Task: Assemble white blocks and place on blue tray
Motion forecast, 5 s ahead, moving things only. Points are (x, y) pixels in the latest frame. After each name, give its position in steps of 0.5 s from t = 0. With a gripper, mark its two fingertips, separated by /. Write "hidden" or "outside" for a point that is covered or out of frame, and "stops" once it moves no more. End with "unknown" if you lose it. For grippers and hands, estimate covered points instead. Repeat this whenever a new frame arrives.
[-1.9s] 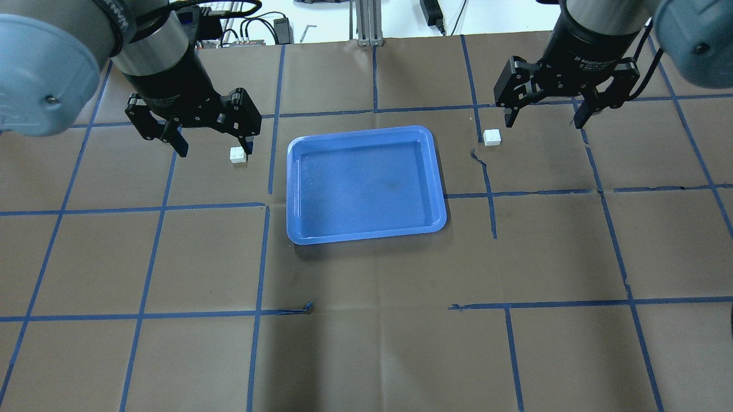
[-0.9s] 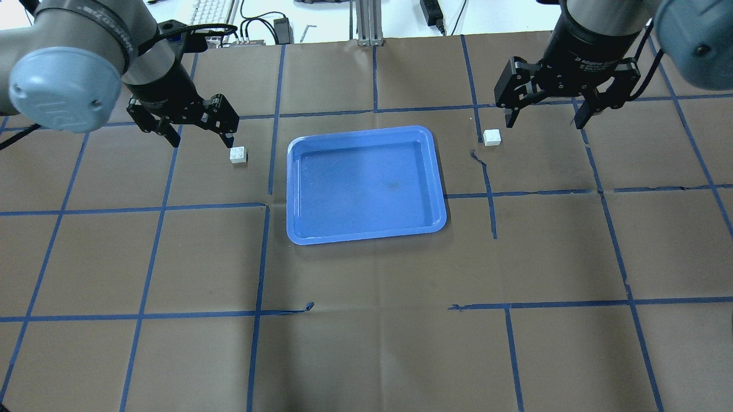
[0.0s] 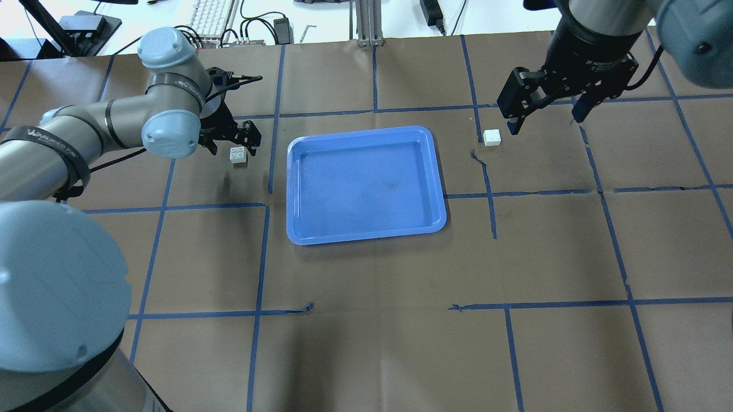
white block: (238, 156) (238, 156) (238, 148) (281, 150) (343, 176) (364, 193) (364, 196) (361, 198) stops
robot's left gripper: (218, 151)/(253, 152) (227, 157)/(254, 157) (232, 150)/(245, 152) (269, 143)/(281, 151) (341, 169)/(348, 182) (362, 184)/(365, 197) (361, 186)/(364, 199) (359, 190)/(361, 204) (355, 188)/(358, 206) (341, 165)/(348, 198) (278, 152)/(290, 189)
robot's right gripper: (515, 131)/(572, 118) (555, 131)/(591, 101) (599, 119)/(604, 77) (566, 125)/(559, 87) (535, 133)/(528, 98) (511, 141)/(506, 109) (500, 147)/(494, 116) (493, 147)/(489, 121) (491, 144)/(488, 127) (491, 141)/(489, 129) (494, 130)/(492, 118)

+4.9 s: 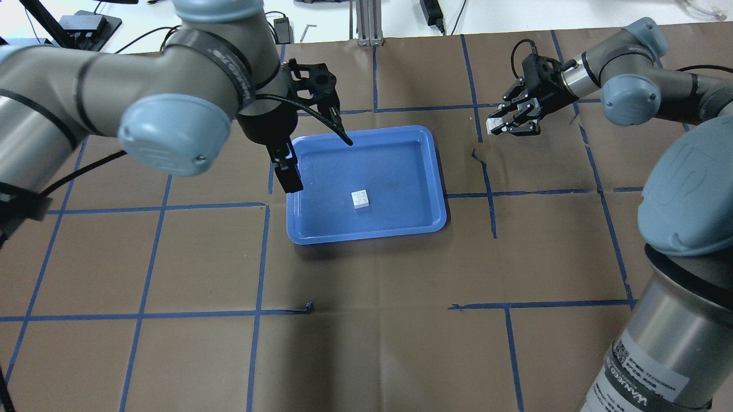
white block: (495, 125) (480, 128) (442, 143) (398, 164) (381, 175) (380, 181) (379, 185) (375, 189) (374, 190) (373, 193) (370, 197)
robot's left gripper: (288, 152)/(299, 188) (233, 149)/(259, 184) (198, 131)/(251, 141) (193, 130)/(251, 122) stops
robot's right gripper: (493, 132)/(492, 120) (487, 128)/(485, 115) (442, 151)/(442, 137) (389, 171)/(392, 157) (377, 182)/(379, 169) (377, 189)/(380, 175) (376, 192)/(378, 179) (371, 196)/(373, 183) (371, 197)/(373, 184) (370, 199)/(372, 186) (367, 204)/(369, 190)

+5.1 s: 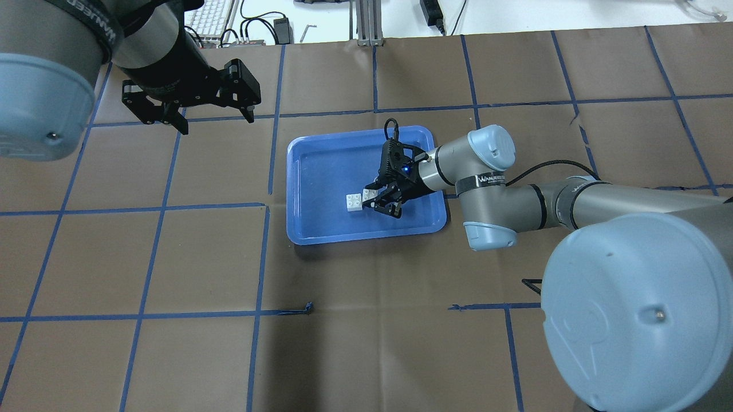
robot's right gripper: (367, 204)/(369, 190) (366, 206)/(368, 193) (366, 208)/(368, 195) (366, 207)/(368, 194) (365, 207)/(367, 193) (365, 208)/(367, 192) (365, 211)/(368, 189) (370, 200)/(379, 166) (398, 169)/(417, 138) (444, 148)/(479, 124) (486, 138)/(540, 124)

